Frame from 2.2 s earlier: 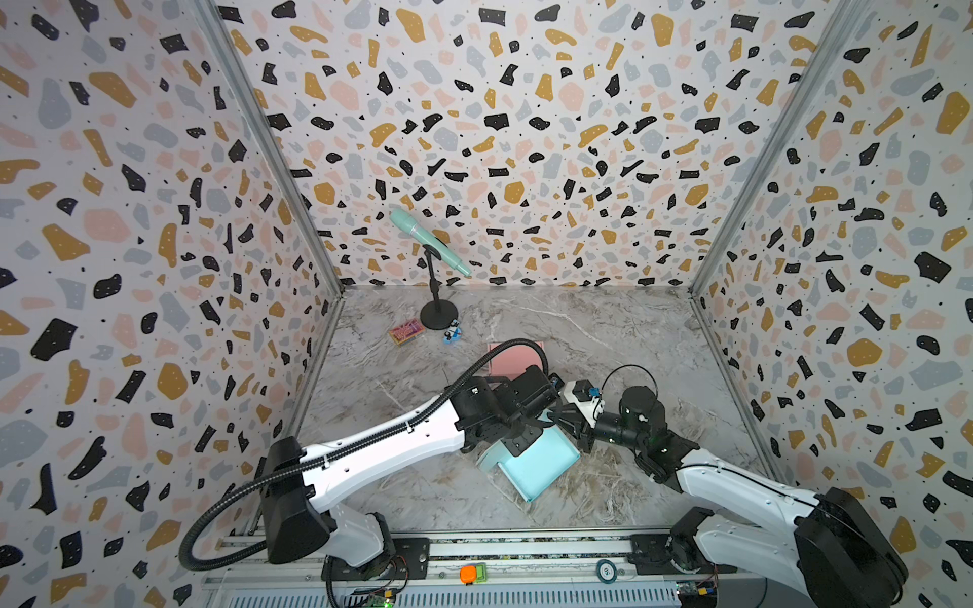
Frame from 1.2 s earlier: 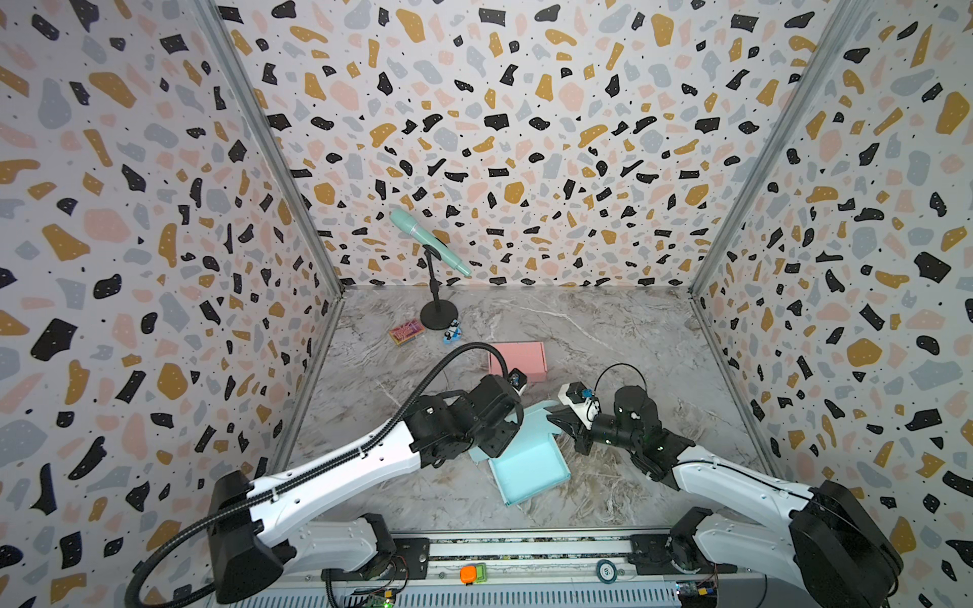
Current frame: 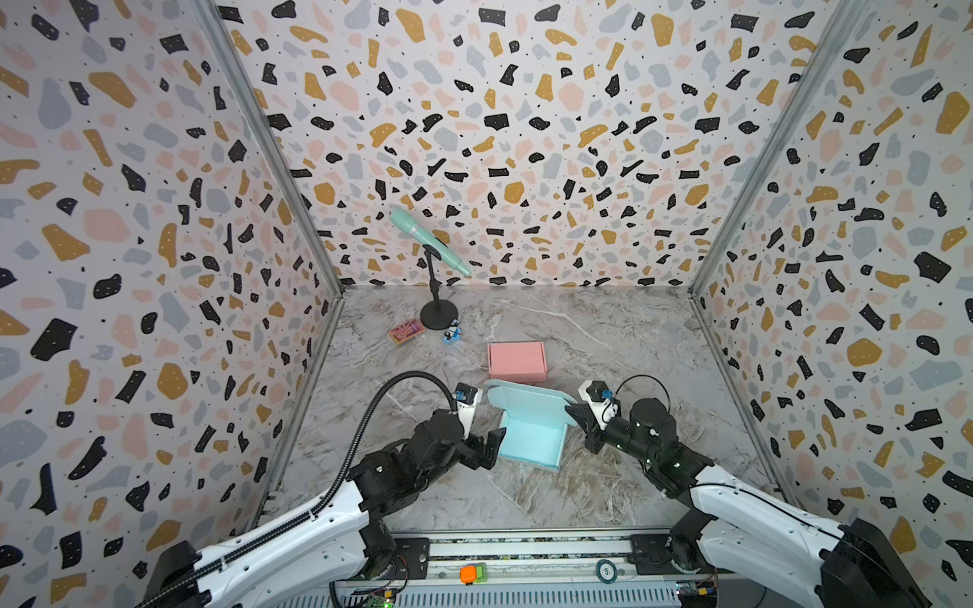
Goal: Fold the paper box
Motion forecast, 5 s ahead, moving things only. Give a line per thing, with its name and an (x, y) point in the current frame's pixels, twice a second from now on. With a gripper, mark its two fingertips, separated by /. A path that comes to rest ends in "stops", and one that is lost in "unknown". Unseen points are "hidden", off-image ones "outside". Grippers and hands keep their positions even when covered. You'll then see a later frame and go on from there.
robot's left gripper: (466, 413)/(504, 430) (468, 422)/(502, 436) (459, 407)/(492, 416) (476, 394)/(502, 406) (490, 393)/(504, 402) (492, 390)/(503, 396) (489, 390)/(502, 397) (496, 391)/(504, 396) (496, 388)/(501, 391) (498, 393)/(499, 393) (498, 397)/(499, 397)

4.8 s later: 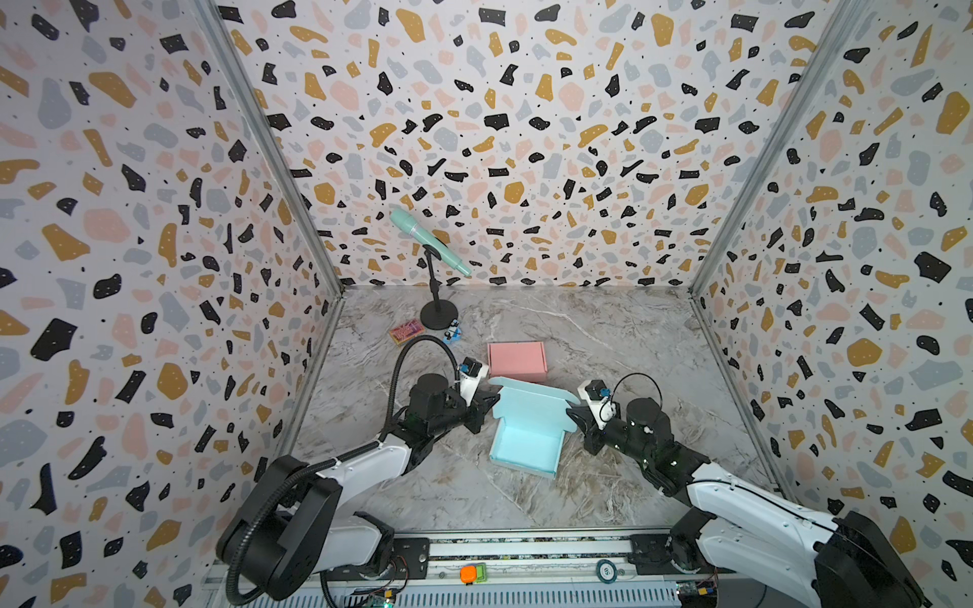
robot's left gripper: (497, 396)/(498, 396) (498, 397)/(499, 397) (502, 399)/(502, 399) (508, 401)/(509, 401) (506, 403)/(507, 403) (505, 403)/(505, 403) (502, 408)/(503, 408) (503, 412)/(504, 412) (501, 413)/(501, 413) (505, 422)/(505, 422) (511, 437)/(512, 437)
robot's right gripper: (569, 409)/(569, 409) (570, 411)/(572, 409) (572, 410)/(572, 410) (575, 408)/(576, 407) (571, 410)/(572, 410) (566, 413)/(568, 411) (562, 412)/(565, 410) (562, 411)/(564, 409) (559, 417)/(561, 415) (564, 425)/(566, 423) (568, 432)/(570, 430)

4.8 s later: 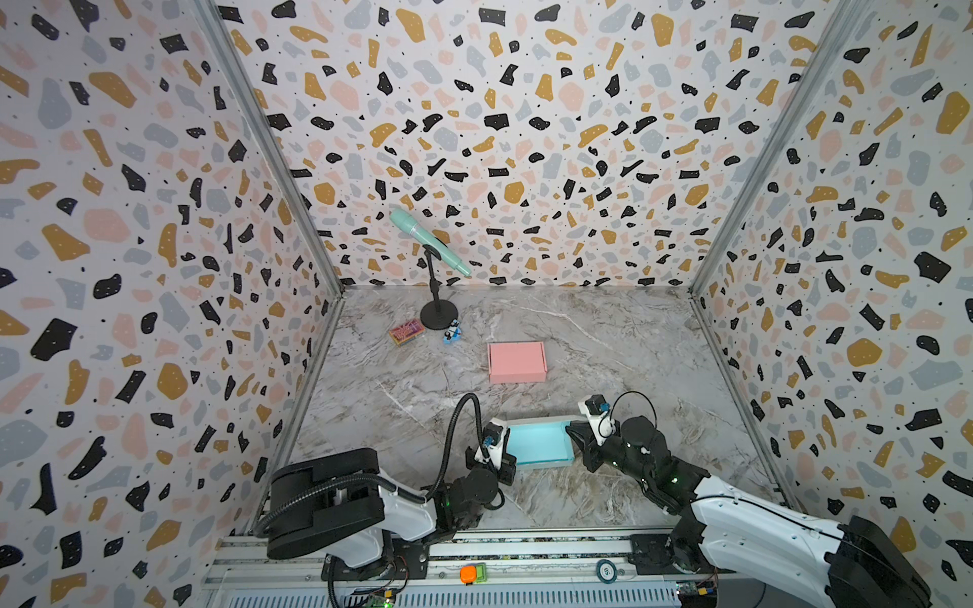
robot's left gripper: (509, 431)/(509, 432) (514, 443)/(515, 443) (520, 449)/(522, 450) (521, 460)/(527, 464) (505, 468)/(519, 476) (479, 459)/(498, 466) (461, 426)/(487, 430) (481, 416)/(508, 422) (496, 420)/(522, 427) (504, 423)/(529, 430) (502, 430)/(526, 438)
robot's right gripper: (566, 428)/(568, 426) (572, 436)/(576, 434) (581, 442)/(591, 438) (583, 451)/(598, 445) (586, 439)/(602, 433) (581, 424)/(600, 415) (571, 412)/(591, 402) (564, 411)/(584, 401) (563, 411)/(582, 402) (564, 422)/(583, 412) (561, 433)/(580, 423)

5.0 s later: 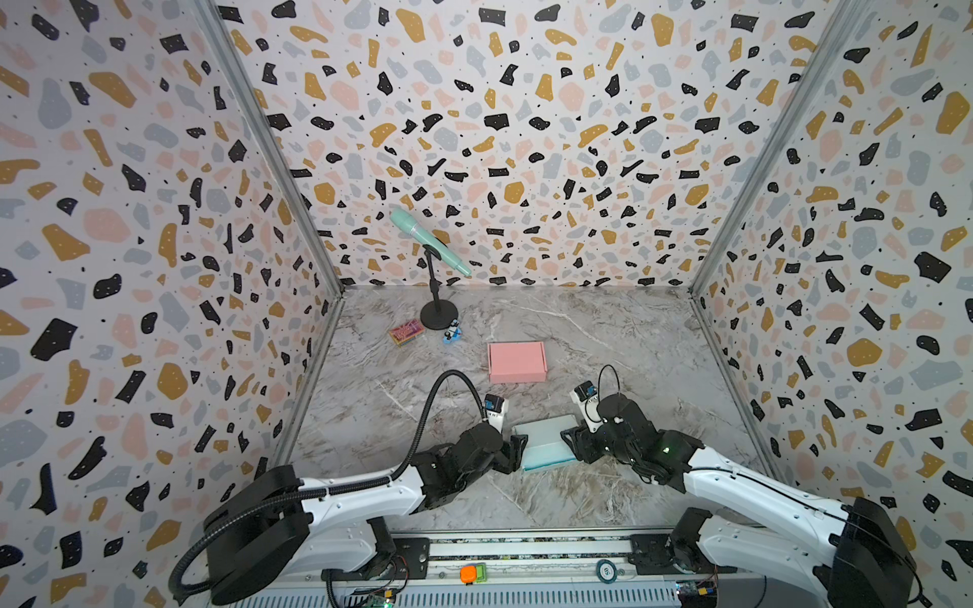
robot's left gripper: (502, 430)/(526, 438) (500, 437)/(523, 444) (499, 443)/(522, 450) (498, 447)/(520, 453) (499, 445)/(521, 451) (507, 446)/(527, 452) (516, 449)/(532, 454) (514, 447)/(529, 451) (498, 435)/(513, 438) (487, 440)/(504, 443) (491, 448)/(511, 453)
robot's right gripper: (561, 433)/(580, 423) (558, 440)/(578, 431) (557, 448)/(576, 439) (556, 450)/(576, 441) (552, 452)/(572, 443) (569, 439)/(591, 434) (565, 446)/(585, 441) (558, 451)/(577, 446) (546, 455)/(563, 448) (548, 445)/(568, 439) (550, 467)/(572, 461)

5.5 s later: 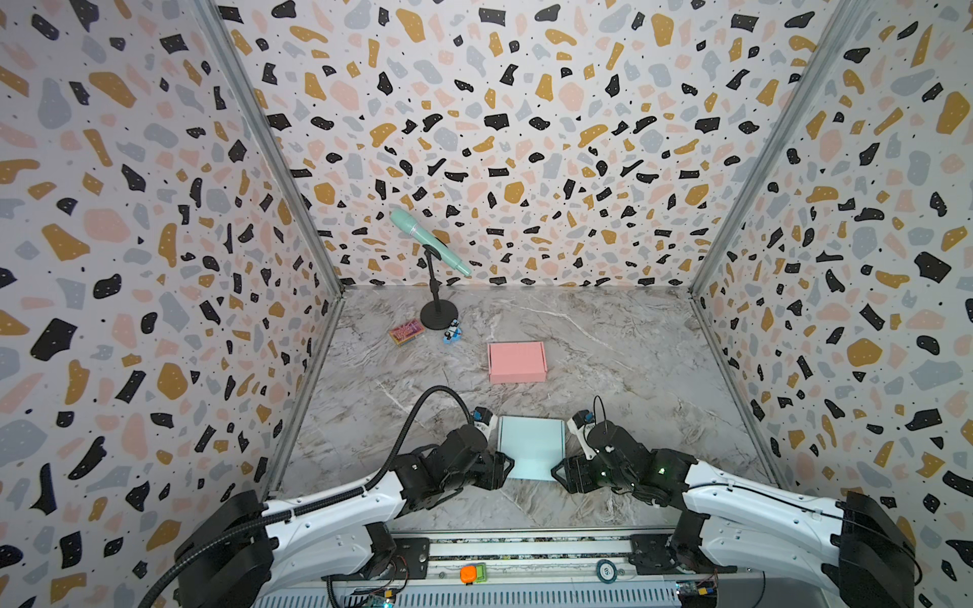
robot's left gripper: (492, 459)/(513, 464) (495, 458)/(515, 462) (494, 465)/(514, 470) (497, 469)/(518, 475) (500, 472)/(519, 477) (498, 475)/(515, 479) (497, 474)/(511, 476) (496, 468)/(512, 472) (488, 442)/(505, 445) (487, 443)/(503, 446) (479, 415)/(496, 418)

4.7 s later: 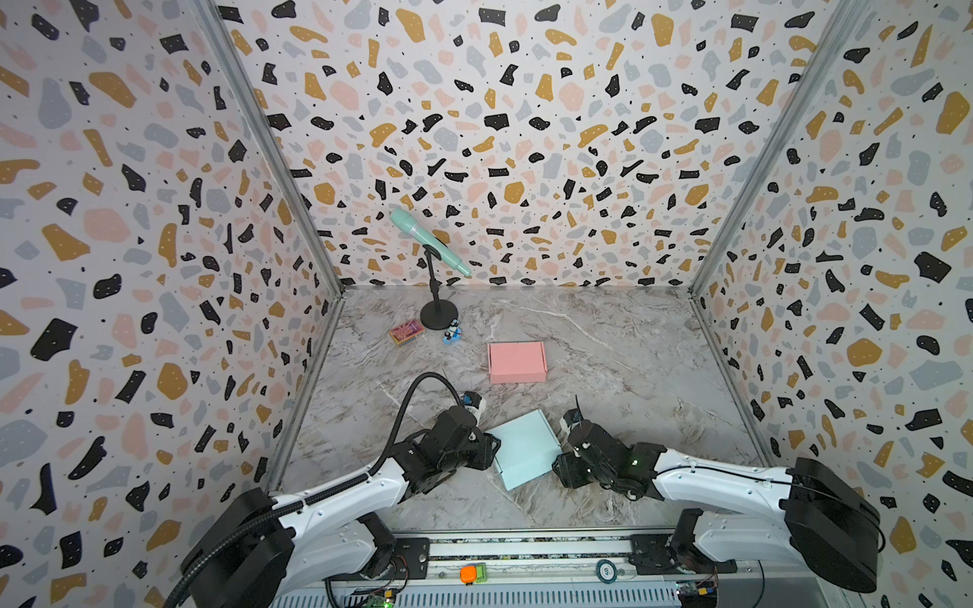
robot's left gripper: (483, 440)/(499, 443) (483, 412)/(500, 416) (492, 421)/(508, 425) (495, 424)/(510, 428) (492, 436)/(507, 439) (488, 442)/(503, 444) (486, 444)/(500, 445) (482, 449)/(499, 448) (485, 463)/(502, 464) stops
robot's right gripper: (551, 465)/(571, 460) (546, 466)/(560, 461) (544, 470)/(552, 468) (542, 465)/(549, 463) (542, 462)/(549, 460) (536, 453)/(543, 451) (532, 449)/(538, 447) (535, 455)/(541, 453) (536, 471)/(542, 469) stops

